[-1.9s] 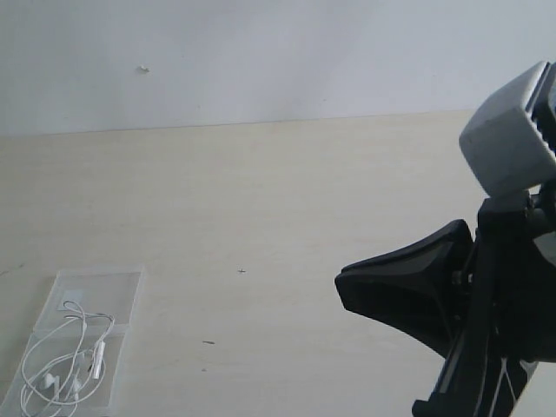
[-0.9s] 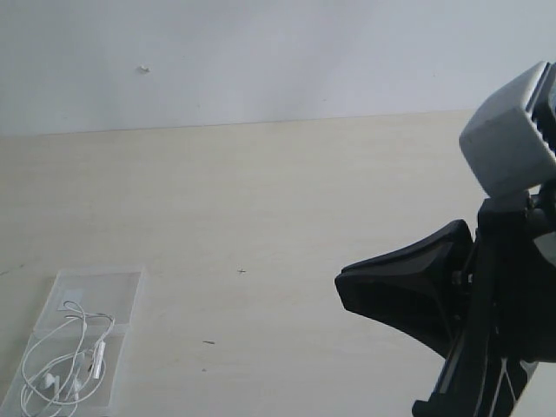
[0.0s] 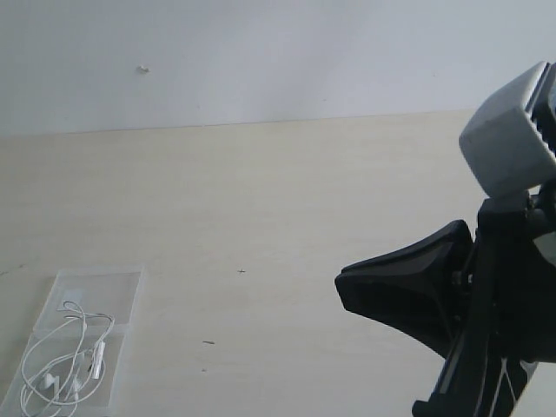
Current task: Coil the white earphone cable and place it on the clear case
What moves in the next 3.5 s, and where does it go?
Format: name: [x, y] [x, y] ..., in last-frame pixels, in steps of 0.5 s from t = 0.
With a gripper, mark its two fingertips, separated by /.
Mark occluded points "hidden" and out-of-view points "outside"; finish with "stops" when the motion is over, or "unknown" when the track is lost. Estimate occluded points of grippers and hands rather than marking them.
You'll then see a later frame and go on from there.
robot's right gripper: [345, 292]/[345, 292] [442, 159]/[442, 158] outside outside outside outside stops

